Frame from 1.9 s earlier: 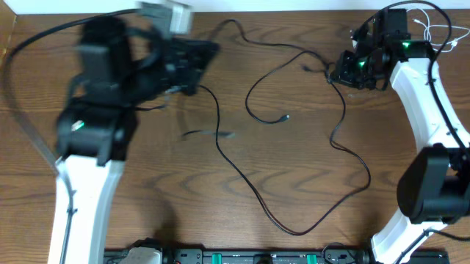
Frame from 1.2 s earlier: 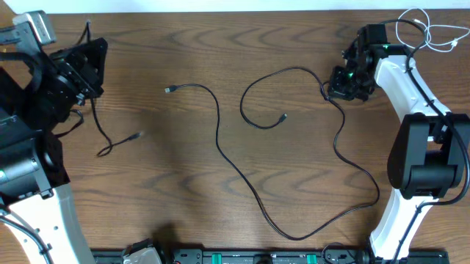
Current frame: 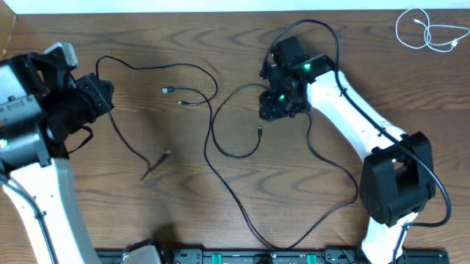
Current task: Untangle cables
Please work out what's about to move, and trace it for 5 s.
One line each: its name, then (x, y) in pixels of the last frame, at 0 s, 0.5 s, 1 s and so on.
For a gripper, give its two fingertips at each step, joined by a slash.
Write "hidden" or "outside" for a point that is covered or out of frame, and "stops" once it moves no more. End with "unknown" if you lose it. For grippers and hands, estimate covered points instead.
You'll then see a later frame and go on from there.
long black cable: (267, 161) (263, 159) (259, 158) (257, 157) (262, 157) (287, 150) (301, 148) (284, 140) (278, 148) (274, 155) (268, 155)
short thin black cable: (153, 103) (147, 105) (142, 107) (137, 110) stops
robot's left gripper: (110, 87)/(111, 86) (99, 91)/(100, 90) (97, 93)/(98, 92) (97, 94)/(99, 93) (98, 95)/(99, 94) (99, 95)/(100, 94) (104, 92)/(105, 91) stops
robot's right gripper: (259, 116)/(273, 112) (215, 140)/(234, 125) (201, 136)/(225, 129) (201, 146)/(211, 143) (226, 136)/(226, 136) (313, 39)/(313, 39) outside (265, 78)/(265, 78) (240, 146)/(240, 146) (215, 140)/(235, 122) (232, 119)/(257, 112)

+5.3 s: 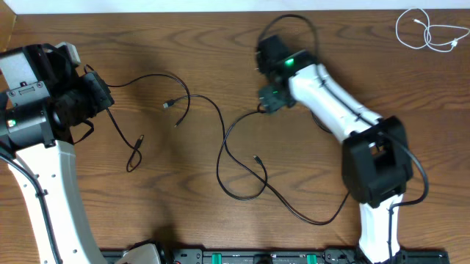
long black cable: (268, 155) (272, 155) (253, 169) (248, 171) (244, 173) (239, 175) (282, 147) (305, 133) (302, 135) (301, 138) (296, 136)
short thin black cable: (137, 111) (137, 111) (138, 111) (138, 112) (138, 112) (138, 112) (143, 115) stops
robot's right gripper: (269, 105)/(292, 93) (291, 128)/(305, 120) (252, 158)/(261, 148) (208, 167)/(225, 153) (208, 158)/(221, 151) (220, 149)/(220, 149) (297, 96)/(297, 96) (295, 110)/(313, 109) (288, 121)/(306, 119) (287, 138)/(308, 136) (297, 130)/(297, 130)

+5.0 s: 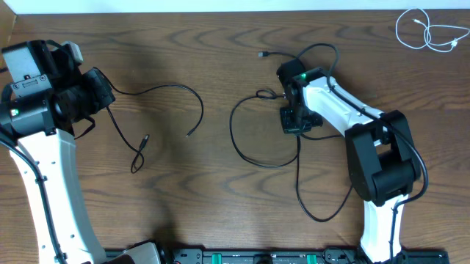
long black cable: (296, 136) (338, 121) (362, 112) (387, 103) (397, 100) stops
robot's right gripper: (297, 130)/(297, 130) (345, 59)/(345, 59) outside outside outside (372, 46)/(407, 50) (304, 64)/(332, 57) (319, 83)/(341, 79) (330, 105)/(335, 104) (312, 74)/(330, 69) (314, 71)/(327, 65)

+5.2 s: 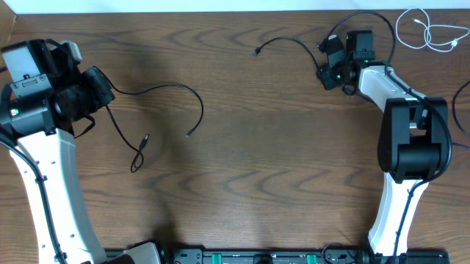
long black cable: (397, 101) (403, 106) (408, 112) (408, 120) (408, 120) (408, 120) (410, 120) (428, 122) (453, 130) (452, 136) (452, 136)
short thin black cable: (145, 116) (145, 116) (145, 116) (145, 116) (145, 116) (145, 116) (145, 116) (145, 116) (145, 116) (159, 116) (192, 115)
robot's left gripper: (104, 88)/(105, 87) (104, 89)/(106, 88) (104, 89)/(106, 88) (104, 88)/(105, 87) (104, 88)/(106, 88) (105, 88)/(106, 87) (105, 89)/(106, 88) (105, 89)/(106, 88) (105, 89)/(106, 88) (116, 86)/(118, 85) (205, 80)/(207, 80)
robot's right gripper: (318, 76)/(327, 72) (322, 87)/(322, 87) (396, 61)/(396, 61) (397, 82)/(405, 84) (378, 85)/(393, 88) (352, 83)/(366, 86) (355, 97)/(363, 99) (390, 94)/(390, 94) outside outside (415, 44)/(424, 47)

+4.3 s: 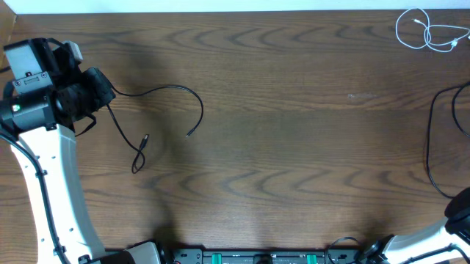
short thin black cable: (145, 116) (178, 115) (215, 108) (241, 97) (242, 98) (242, 98) (243, 98) (244, 98) (248, 100) (264, 111) (253, 127)
robot's left gripper: (106, 88)/(107, 88) (161, 82)/(163, 81) (229, 82)/(252, 82) (170, 81)/(204, 75) (109, 92)/(141, 77) (108, 92)/(141, 78) stops
robot's right gripper: outside (436, 42)/(445, 46) (397, 46)/(407, 48) (326, 57)/(338, 56) (235, 80)/(253, 72) (203, 77)/(217, 65) (190, 95)/(200, 77) (189, 98)/(197, 84) (204, 92)/(204, 92) (226, 92)/(226, 92) (196, 135)/(207, 120)

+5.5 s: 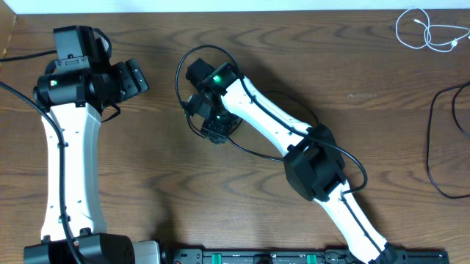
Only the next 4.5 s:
short thin black cable: (253, 127) (260, 124) (301, 76) (389, 106) (377, 120) (377, 111) (377, 103) (381, 96) (387, 90) (390, 89)
robot's right gripper: (215, 141)/(223, 124) (222, 131)/(222, 131) (287, 42)/(287, 42) (424, 30)/(424, 30) (375, 98)/(384, 98) (350, 109)/(366, 113) (352, 103)/(356, 105) (401, 63)/(401, 63) outside outside

